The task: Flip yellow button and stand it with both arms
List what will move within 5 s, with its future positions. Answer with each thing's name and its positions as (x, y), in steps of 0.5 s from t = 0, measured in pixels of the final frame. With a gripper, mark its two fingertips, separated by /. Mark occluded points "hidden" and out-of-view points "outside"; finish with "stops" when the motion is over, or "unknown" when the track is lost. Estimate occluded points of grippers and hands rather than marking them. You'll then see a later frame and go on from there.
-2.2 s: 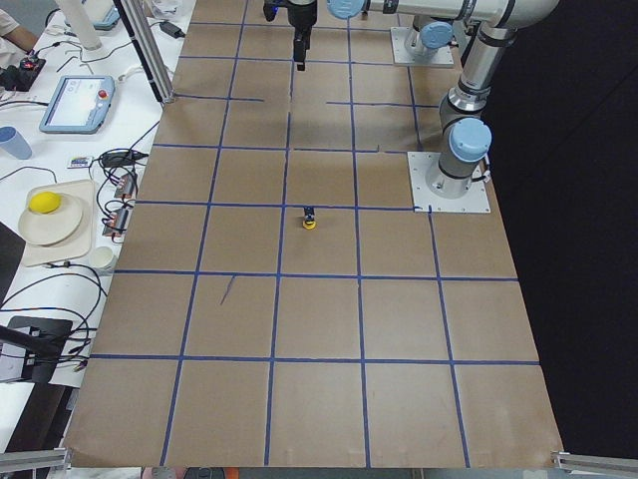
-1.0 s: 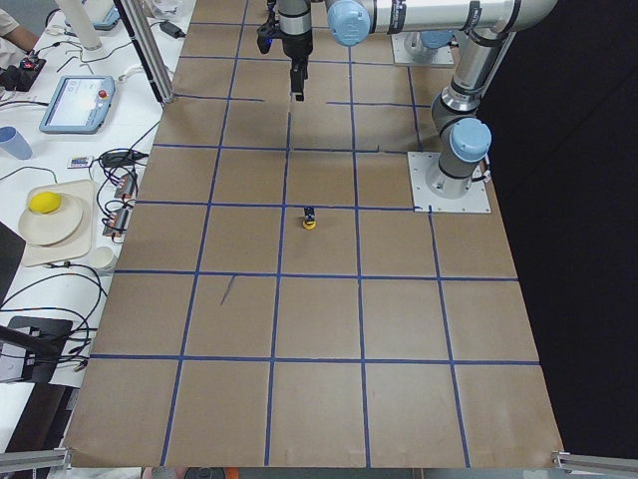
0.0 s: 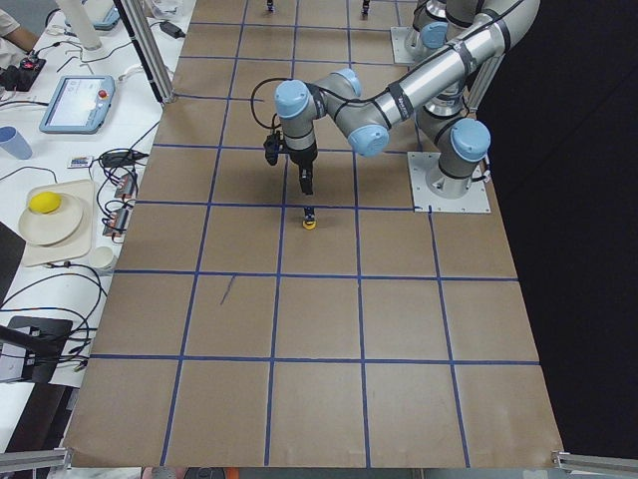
yellow push button with black body: (309, 219) (309, 219) (309, 219) (308, 218) (307, 218) hidden hidden hidden (288, 28) (290, 15) (292, 2)
robot's left gripper: (311, 192)/(311, 168) (308, 216)/(306, 192) (309, 224)/(307, 200) (308, 220)/(307, 207) (304, 203)/(304, 193) (297, 141)/(297, 129) (293, 105)/(292, 93) (295, 82)/(293, 71) (292, 35)/(293, 24) (294, 15)/(294, 4) (294, 14)/(294, 4)

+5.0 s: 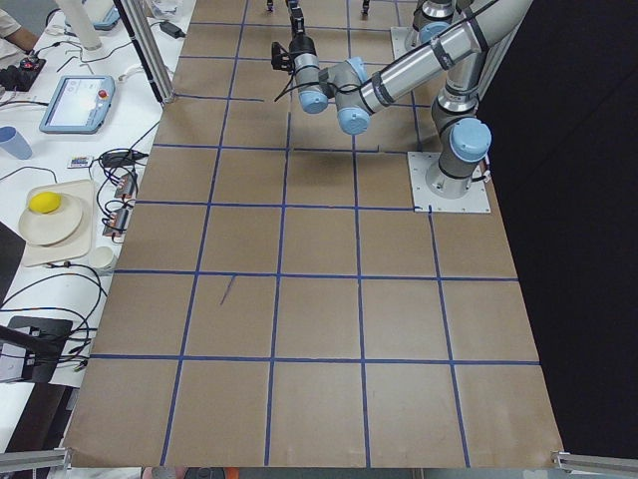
robot's left gripper: (294, 14)/(294, 4) (295, 14)/(295, 3) (295, 14)/(295, 3) (295, 14)/(295, 3) (295, 14)/(295, 3) (295, 17)/(295, 2) (297, 23)/outside (298, 26)/outside (286, 38)/(288, 6) (291, 49)/(292, 20) (293, 64)/(294, 41)
robot's right gripper: outside outside outside/(300, 3) outside/(299, 4) (285, 2)/(295, 5) (284, 0)/(295, 4) outside/(293, 2) outside outside outside outside

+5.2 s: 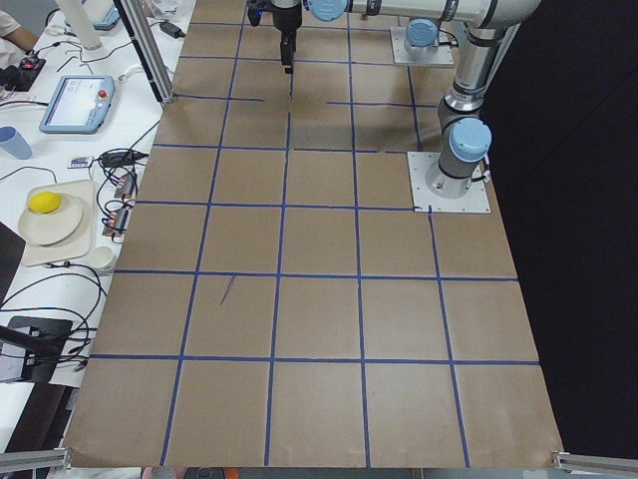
robot's left gripper: (290, 73)/(293, 53) (284, 85)/(289, 66) (287, 80)/(290, 59) stops

